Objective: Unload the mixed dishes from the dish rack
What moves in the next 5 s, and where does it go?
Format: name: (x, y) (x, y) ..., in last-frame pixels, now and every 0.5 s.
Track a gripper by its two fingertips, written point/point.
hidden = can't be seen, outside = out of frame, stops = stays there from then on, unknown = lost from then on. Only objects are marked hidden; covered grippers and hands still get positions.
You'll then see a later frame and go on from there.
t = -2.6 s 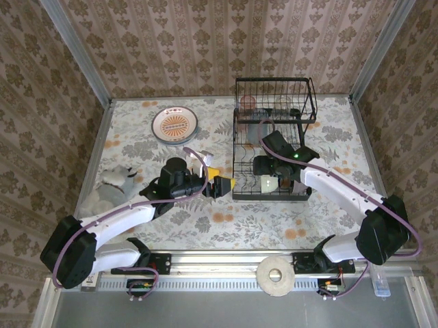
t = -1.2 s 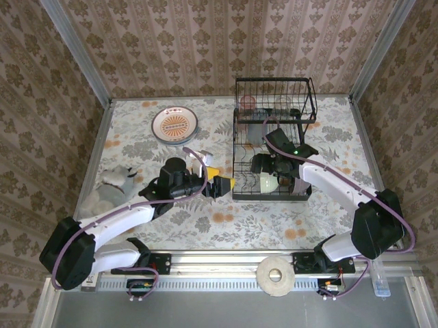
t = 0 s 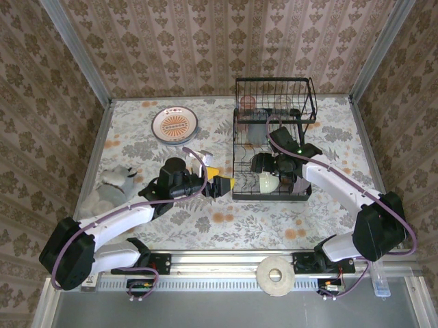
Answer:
light green bowl: (270, 172) (271, 172) (271, 173) (272, 173) (279, 173) (282, 173) (281, 173) (281, 173) (282, 173) (281, 173) (277, 173)
lilac bowl: (299, 173) (300, 173) (300, 173) (301, 174) (306, 172) (308, 171) (308, 171) (309, 171) (309, 171) (306, 171) (300, 171)
robot's left gripper: (219, 171)/(233, 180) (219, 171)/(233, 180) (219, 171)/(233, 180) (219, 173)/(233, 181) (218, 174)/(233, 182) (219, 173)/(233, 181) (224, 170)/(237, 178) (258, 166)/(267, 171) (273, 165)/(278, 165) (276, 166)/(279, 165) (271, 163)/(273, 162)
robot's right gripper: (256, 167)/(276, 171) (257, 167)/(277, 170) (260, 167)/(280, 170) (261, 169)/(281, 169) (277, 165)/(277, 164) (273, 165)/(285, 164) (260, 154)/(284, 155) (321, 154)/(340, 171) (321, 158)/(329, 177) (312, 152)/(319, 169) (306, 153)/(315, 168)

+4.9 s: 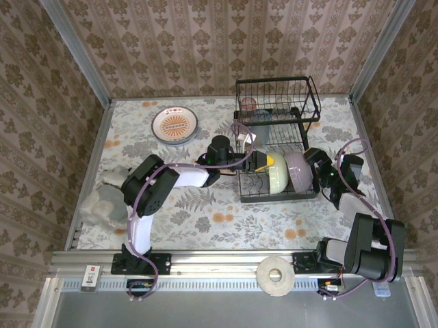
light green bowl: (277, 173) (278, 173) (278, 172) (279, 172) (279, 173) (281, 169) (282, 162) (280, 155) (273, 151) (267, 148) (250, 162)
robot's left gripper: (271, 163)/(273, 162) (273, 164)/(273, 164) (273, 164)/(273, 164) (273, 166)/(273, 166) (272, 171)/(272, 171) (275, 169)/(275, 169) (277, 158)/(277, 158) (275, 150)/(275, 150) (269, 145)/(269, 145) (262, 147)/(262, 147) (246, 164)/(246, 165)
robot's right gripper: (306, 152)/(314, 168) (306, 155)/(316, 171) (312, 156)/(325, 172) (310, 154)/(323, 170) (309, 152)/(321, 168) (309, 151)/(321, 167) (309, 151)/(321, 167) (311, 154)/(323, 170) (312, 155)/(325, 172) (315, 148)/(330, 164) (305, 141)/(323, 153)

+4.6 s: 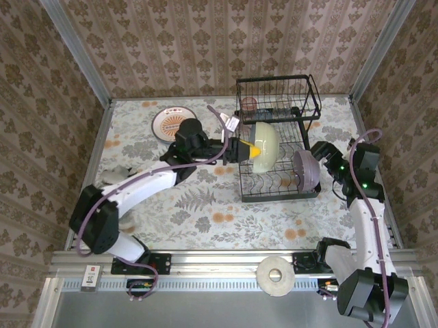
light green bowl: (266, 147) (246, 166) (231, 180) (234, 176) (236, 175) (237, 174) (236, 173) (237, 172) (244, 172) (282, 154) (319, 136)
robot's left gripper: (259, 150)/(259, 150) (240, 173)/(240, 173) (222, 198)/(222, 198) (222, 195)/(222, 195) (229, 190)/(229, 190) (230, 188)/(230, 188) (230, 188)/(230, 188) (232, 185)/(231, 189) (239, 167)/(233, 193) (223, 153)/(234, 185) (188, 154)/(210, 178)
robot's right gripper: (315, 147)/(330, 163) (298, 141)/(318, 151) (260, 155)/(283, 153) (243, 164)/(265, 159) (240, 170)/(259, 165) (247, 171)/(258, 168) (254, 168)/(256, 168) (256, 167)/(257, 167) (261, 165)/(262, 165) (275, 155)/(276, 155) (326, 140)/(327, 141)

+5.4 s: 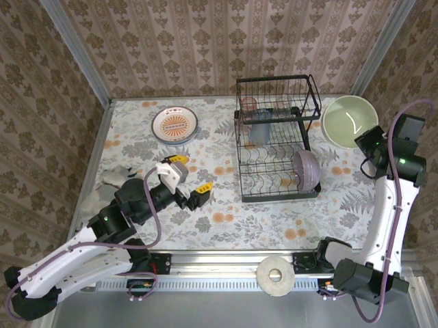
black wire dish rack: (277, 138) (277, 138) (277, 138) (277, 138) (277, 138) (277, 138) (277, 138) (276, 138) (269, 137) (262, 137) (258, 139)
light green bowl: (350, 122) (350, 128) (335, 134) (331, 132) (326, 131) stops
lilac bowl: (306, 171) (306, 171) (306, 171) (306, 171) (306, 171) (306, 171) (306, 171) (304, 171) (295, 172) (286, 173) (283, 175)
pink translucent cup: (247, 115) (247, 115) (247, 115) (247, 115) (247, 115) (247, 115) (247, 115) (247, 114) (244, 112) (240, 111) (236, 112)
blue translucent cup: (261, 127) (261, 127) (261, 127) (261, 127) (261, 127) (261, 127) (261, 127) (260, 127) (256, 125) (251, 125) (247, 126)
clear glass: (282, 110) (282, 110) (282, 110) (282, 110) (282, 110) (282, 110) (282, 110) (282, 110) (279, 110) (276, 111) (273, 112)
robot's left gripper: (189, 160)/(210, 182) (195, 164)/(215, 186) (199, 166)/(218, 186) (200, 167)/(219, 185) (201, 166)/(220, 183) (210, 169)/(230, 182) (227, 167)/(243, 172) (231, 168)/(242, 170) (233, 163)/(233, 163) (220, 161)/(220, 161) (218, 162)/(219, 162)
robot's right gripper: (366, 139)/(367, 140) (363, 143)/(364, 144) (349, 145)/(349, 146) (340, 141)/(341, 141) (336, 134)/(341, 140) (340, 116)/(353, 134) (329, 133)/(346, 153) (313, 149)/(335, 163) (303, 157)/(327, 167) (280, 161)/(305, 166) (281, 158)/(306, 163)

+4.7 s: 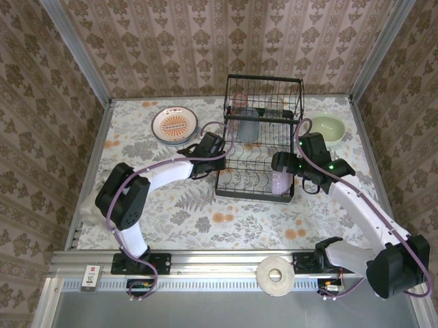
robot's left gripper: (219, 161)/(219, 161) (218, 162)/(218, 162) (217, 163)/(217, 163) (217, 163)/(217, 163) (217, 163)/(217, 163) (218, 164)/(218, 164) (218, 165)/(218, 165) (218, 165)/(218, 165) (215, 171)/(224, 171) (211, 160)/(230, 163) (258, 166)/(265, 170)
robot's right gripper: (277, 161)/(301, 165) (277, 161)/(302, 165) (271, 168)/(296, 172) (271, 169)/(294, 173) (273, 170)/(291, 174) (271, 173)/(290, 174) (274, 173)/(293, 172) (276, 171)/(292, 170) (269, 167)/(291, 166) (270, 155)/(297, 157) (301, 165)/(315, 177)

